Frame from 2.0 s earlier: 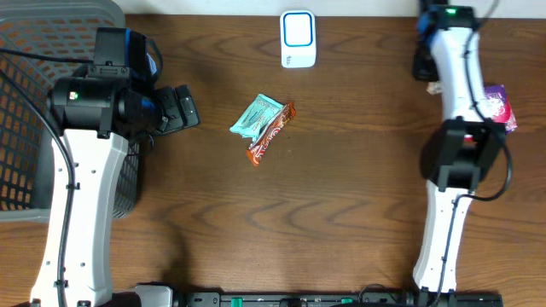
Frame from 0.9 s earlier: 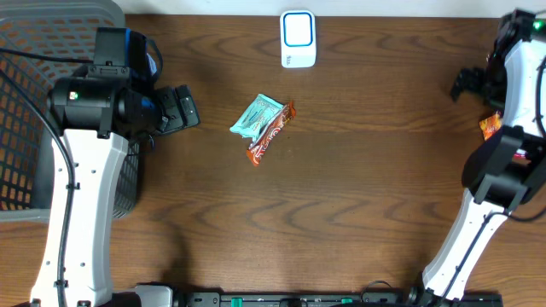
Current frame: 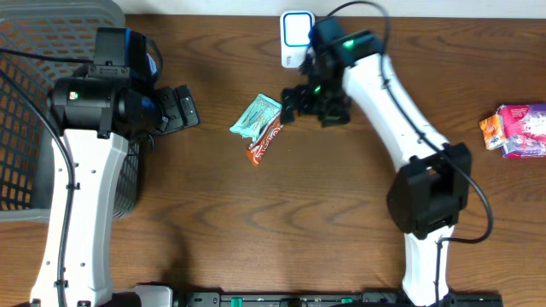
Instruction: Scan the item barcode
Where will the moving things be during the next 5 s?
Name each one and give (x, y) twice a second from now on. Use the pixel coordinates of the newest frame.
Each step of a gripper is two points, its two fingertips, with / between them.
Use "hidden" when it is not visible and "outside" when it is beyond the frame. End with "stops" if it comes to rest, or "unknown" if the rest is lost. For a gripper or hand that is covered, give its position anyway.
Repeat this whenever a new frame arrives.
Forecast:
orange-red candy bar: (271, 133) (271, 133) (271, 133) (271, 133) (276, 136) (286, 141) (295, 146) (295, 146) (299, 143) (329, 143) (338, 147)
right gripper: (285, 120)/(329, 125) (266, 141)/(310, 140) (257, 139)/(299, 137) (257, 135)/(288, 136) (264, 141)/(287, 141) (268, 142)/(295, 139) (272, 144)/(302, 139) (278, 157)/(304, 154) (294, 151)/(309, 151) (323, 149)/(330, 152) (363, 140)/(371, 150)

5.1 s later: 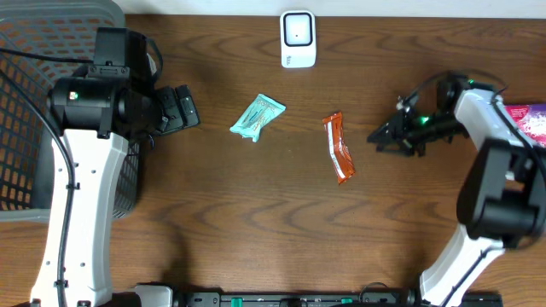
orange-red candy bar: (339, 148) (339, 148) (341, 151) (348, 163) (346, 161) (343, 153) (342, 157) (342, 161) (341, 165) stops
right gripper: (369, 139)/(377, 149) (347, 150)/(356, 152) (342, 164)/(353, 167) (345, 153)/(355, 157) (341, 144)/(351, 149) (336, 137)/(346, 142) (339, 146)/(349, 151) (342, 155)/(353, 160) (342, 161)/(354, 166) (333, 155)/(346, 160) (327, 152)/(340, 156)

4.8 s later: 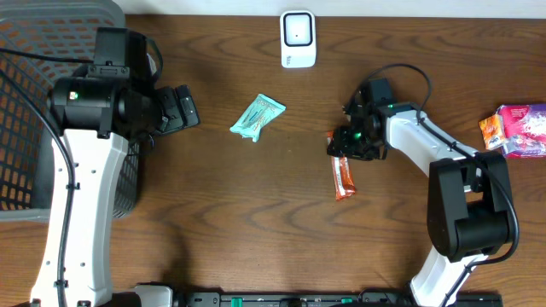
orange-red candy bar: (341, 165) (337, 166) (348, 159) (375, 144) (376, 147) (376, 148) (376, 148) (379, 148) (382, 150) (385, 153) (384, 154)
right gripper: (328, 151)/(341, 156) (327, 153)/(337, 157) (337, 146)/(348, 149) (355, 132)/(369, 134) (327, 146)/(340, 151) (320, 149)/(334, 153) (344, 136)/(363, 134) (352, 146)/(371, 145) (363, 147)/(386, 150) (374, 146)/(404, 152) (379, 143)/(407, 153)

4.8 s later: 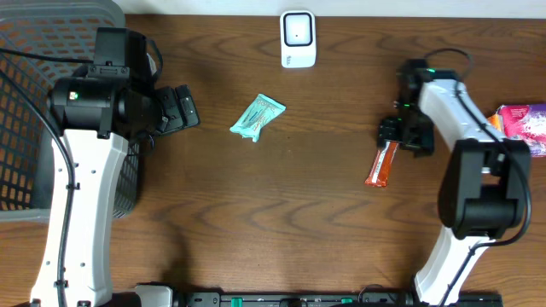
orange-red candy bar: (386, 154) (380, 154) (375, 156) (382, 162) (388, 165) (388, 165) (386, 166) (387, 168) (399, 168) (391, 168) (383, 168)
right gripper: (381, 145)/(415, 153) (375, 141)/(395, 152) (372, 147)/(383, 155) (382, 153)/(392, 158) (385, 151)/(400, 157) (379, 149)/(399, 156) (377, 150)/(393, 156) (377, 151)/(390, 155) (372, 149)/(396, 151) (355, 147)/(377, 147) (338, 146)/(359, 142)

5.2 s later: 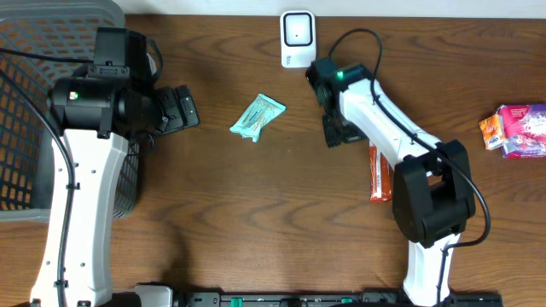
orange-red candy bar: (380, 168) (381, 168) (383, 167) (328, 136) (326, 156) (327, 156) (329, 156) (326, 154) (317, 100) (309, 34) (360, 34)
right gripper: (331, 145)/(352, 141) (346, 151)/(366, 149) (360, 157)/(381, 158) (320, 122)/(326, 126) (327, 136)/(333, 147) (358, 129)/(367, 136) (338, 147)/(350, 151) (321, 157)/(333, 159) (315, 101)/(324, 106) (309, 32)/(315, 40) (358, 34)/(365, 42)

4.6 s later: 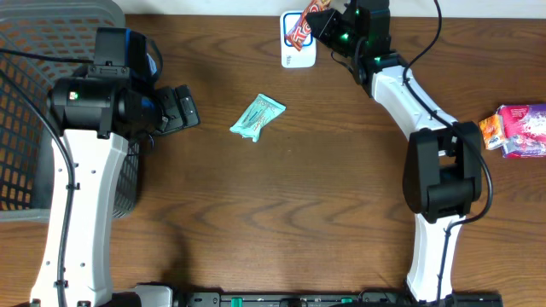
orange-red candy bar: (307, 20) (374, 38) (440, 55) (480, 75) (479, 102) (479, 113) stops
teal packet: (258, 117) (258, 117) (258, 117) (258, 117) (258, 117) (257, 117) (256, 117) (253, 120) (242, 124) (265, 125) (306, 119)
right gripper: (308, 18)/(313, 26) (370, 38)/(378, 46) (433, 58)/(443, 66) (453, 71)/(469, 81) (411, 73)/(435, 86) (326, 83)/(353, 93) (268, 105)/(293, 117) (258, 119)/(266, 125) (244, 122)/(251, 126) (264, 122)/(271, 127) (301, 116)/(310, 121)

